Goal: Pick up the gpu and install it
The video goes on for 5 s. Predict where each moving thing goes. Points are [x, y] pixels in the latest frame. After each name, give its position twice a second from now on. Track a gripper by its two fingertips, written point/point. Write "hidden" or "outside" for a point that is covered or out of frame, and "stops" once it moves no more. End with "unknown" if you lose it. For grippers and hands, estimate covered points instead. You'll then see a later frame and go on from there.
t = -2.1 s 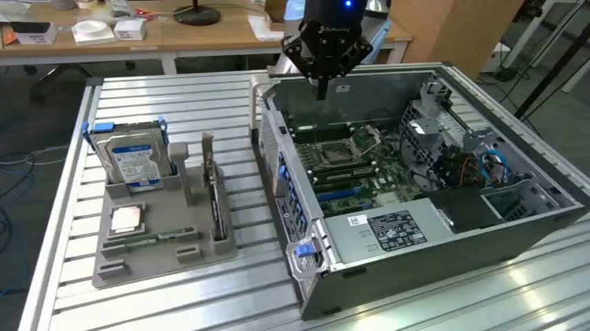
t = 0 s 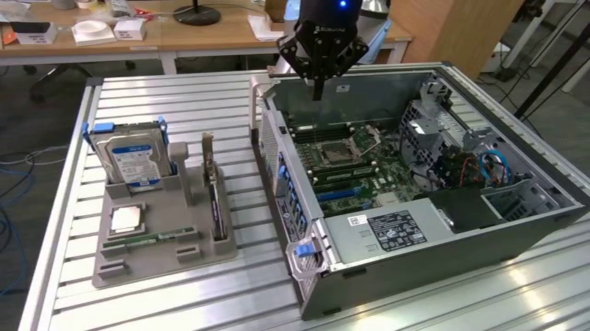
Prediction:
gripper: [314, 98]/[314, 98] [312, 98]/[311, 99] [309, 99]/[309, 99] [307, 99]/[306, 99] [306, 99]/[306, 99] [305, 99]/[305, 99] [303, 99]/[303, 99] [301, 100]/[301, 100] [299, 100]/[298, 100] stops

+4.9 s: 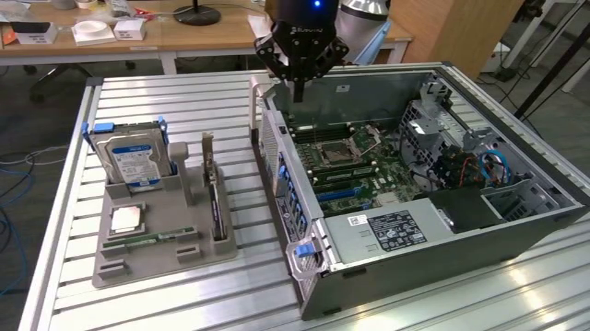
gripper: [296, 100]/[295, 100] [294, 100]/[294, 100] [292, 100]/[292, 100] [290, 101]/[290, 101] [288, 101]/[287, 101] [285, 101]/[285, 101] [282, 102]/[282, 102] [279, 102]/[279, 102] [277, 102]/[276, 102] [273, 103]/[273, 103] [270, 103]/[270, 103]

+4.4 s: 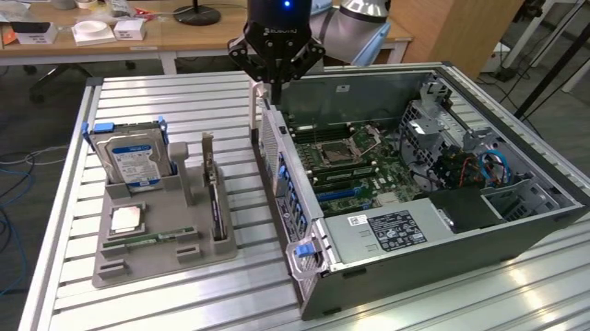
gripper: [274, 102]/[274, 102] [271, 103]/[270, 103] [268, 103]/[267, 103] [265, 103]/[265, 103] [262, 104]/[262, 104] [260, 104]/[259, 104] [257, 104]/[257, 104] [255, 105]/[255, 105] [253, 105]/[252, 105] [250, 105]/[250, 105] [247, 105]/[247, 105]

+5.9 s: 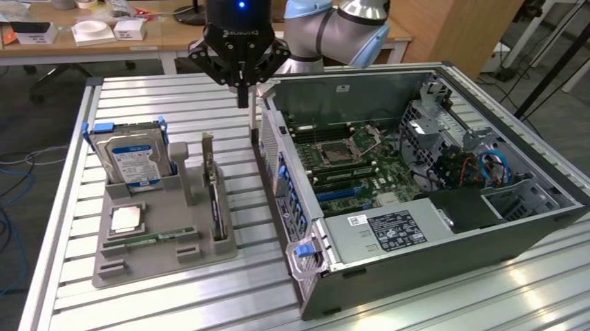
gripper: [243, 106]/[243, 106] [241, 106]/[240, 106] [238, 106]/[238, 107] [237, 107]/[236, 107] [235, 107]/[234, 107] [233, 107]/[232, 107] [231, 108]/[230, 108] [229, 108]/[228, 108] [227, 108]/[226, 108] stops

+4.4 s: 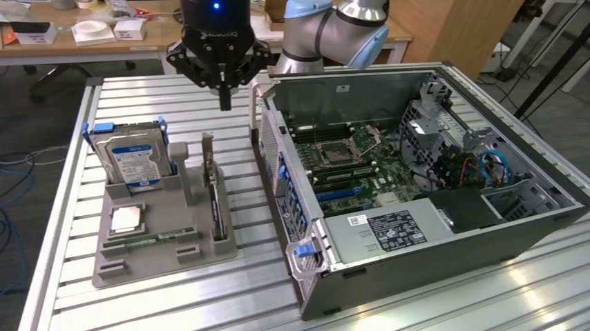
gripper: [226, 108]/[225, 108] [224, 109]/[223, 109] [222, 109]/[221, 109] [220, 109]/[219, 109] [218, 110]/[217, 110] [216, 110]/[216, 110] [215, 110]/[214, 110] [212, 111]/[211, 111] [208, 111]/[207, 111] [204, 112]/[204, 112] [203, 112]/[203, 112]

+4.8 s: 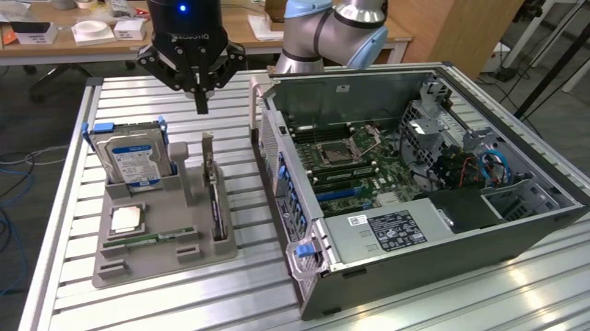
gripper: [203, 112]/[203, 112] [203, 112]/[203, 112] [203, 112]/[203, 112] [204, 112]/[202, 112] [210, 111]/[195, 112] [216, 110]/[189, 112] stops

